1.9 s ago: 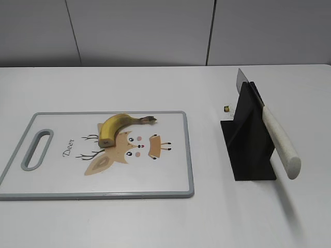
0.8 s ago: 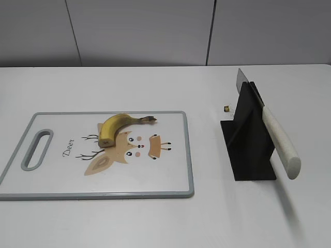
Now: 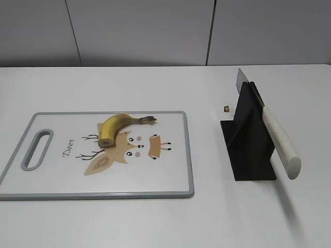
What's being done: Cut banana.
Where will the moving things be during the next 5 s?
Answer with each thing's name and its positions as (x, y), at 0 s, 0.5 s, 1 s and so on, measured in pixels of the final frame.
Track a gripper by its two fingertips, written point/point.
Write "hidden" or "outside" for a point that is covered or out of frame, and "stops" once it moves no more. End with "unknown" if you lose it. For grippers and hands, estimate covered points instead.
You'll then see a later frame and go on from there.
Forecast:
white-handled knife: (269, 123) (269, 123) (269, 123) (269, 123) (269, 123) (269, 123) (269, 123) (269, 123) (269, 123) (269, 120) (268, 102)
robot's right gripper: outside outside outside outside (299, 112)/outside (275, 137)/(311, 136) (264, 156)/(295, 155) (261, 159)/(288, 158) (268, 158)/(281, 158) (269, 157)/(280, 158) (266, 134)/(276, 135)

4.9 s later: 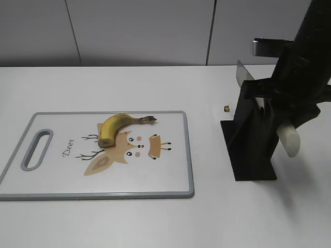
white-handled knife: (268, 107) (267, 85) (266, 62) (265, 39) (233, 40) (198, 39) (168, 46) (144, 65) (130, 77) (125, 84) (122, 89)
robot's left gripper: outside outside outside outside outside outside outside (39, 49)/(42, 76) (49, 62)/(50, 86) (59, 77)/(59, 100) (62, 84)/(62, 93)
robot's right gripper: (266, 139)/(276, 139) (275, 123)/(286, 123) (282, 89)/(293, 89) (286, 70)/(295, 68) (275, 60)/(279, 53) (249, 59)/(252, 53) (205, 64)/(206, 58) (188, 80)/(188, 74) (177, 97)/(176, 91) (173, 96)/(172, 91) (170, 101)/(169, 96)

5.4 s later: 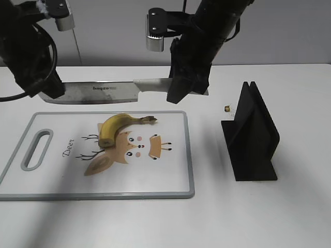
white-handled knife: (120, 91) (121, 92) (123, 103) (123, 112) (122, 118) (121, 120) (123, 123) (124, 123) (124, 124) (124, 128) (125, 131)
robot's left gripper: (62, 86)/(62, 93) (65, 93)/(66, 97) (68, 110)/(68, 111) (71, 116)/(71, 118) (74, 121)/(74, 123) (74, 121)/(74, 123) (78, 127)/(78, 128) (79, 128)/(79, 129) (79, 127)/(79, 129) (80, 129)/(80, 130) (82, 138)/(82, 140)
robot's right gripper: (170, 101)/(169, 96) (170, 102)/(169, 96) (172, 111)/(172, 106) (170, 119)/(171, 113) (170, 125)/(171, 119) (169, 130)/(170, 124) (171, 130)/(172, 124) (172, 129)/(172, 123) (172, 128)/(172, 122) (172, 130)/(172, 124) (172, 139)/(172, 132)

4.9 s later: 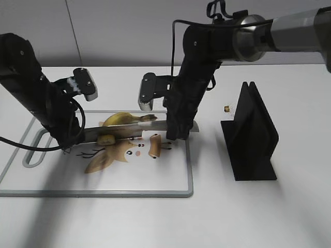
white-handled knife: (125, 131) (125, 133) (125, 135) (123, 126) (123, 118) (124, 112) (129, 102) (133, 91) (144, 80) (174, 64) (208, 82)
banana slice: (106, 140) (106, 141) (105, 144) (100, 136) (98, 129) (98, 122) (101, 112) (104, 101) (111, 87) (136, 62) (167, 70)
robot's left gripper: (82, 138)/(82, 140) (82, 138)/(82, 139) (80, 144)/(80, 146) (74, 129)/(74, 131) (67, 121)/(67, 122) (62, 106)/(63, 116) (53, 83)/(58, 107) (17, 44)/(31, 77) outside outside outside
robot's right gripper: (172, 138)/(172, 131) (172, 140)/(173, 134) (173, 141)/(173, 135) (171, 130)/(171, 124) (170, 119)/(170, 113) (173, 119)/(172, 113) (175, 115)/(174, 109) (178, 112)/(178, 106) (185, 97)/(187, 91) (196, 84)/(202, 81) (221, 112)/(229, 109)

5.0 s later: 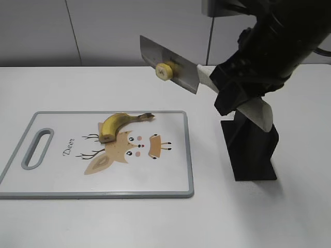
white-handled knife: (205, 83) (241, 69) (289, 76) (299, 78) (293, 82) (285, 94) (278, 109) (273, 120) (271, 120) (269, 123) (269, 123)
banana slice: (164, 72) (199, 49) (253, 49) (264, 52) (260, 59) (257, 69) (255, 78) (254, 85) (253, 85) (250, 86) (250, 86)
robot's right gripper: (219, 111)/(227, 108) (247, 102)/(257, 100) (297, 109)/(309, 109) (310, 105)/(323, 106) (301, 112)/(313, 112) (289, 125)/(299, 125) (283, 138)/(294, 139) (273, 145)/(283, 146) (271, 147)/(281, 148) (257, 150)/(292, 153) (277, 93)/(314, 88)

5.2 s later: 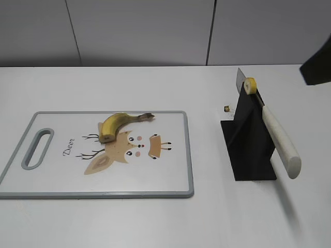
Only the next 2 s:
robot's right gripper: (307, 80)/outside outside outside outside outside

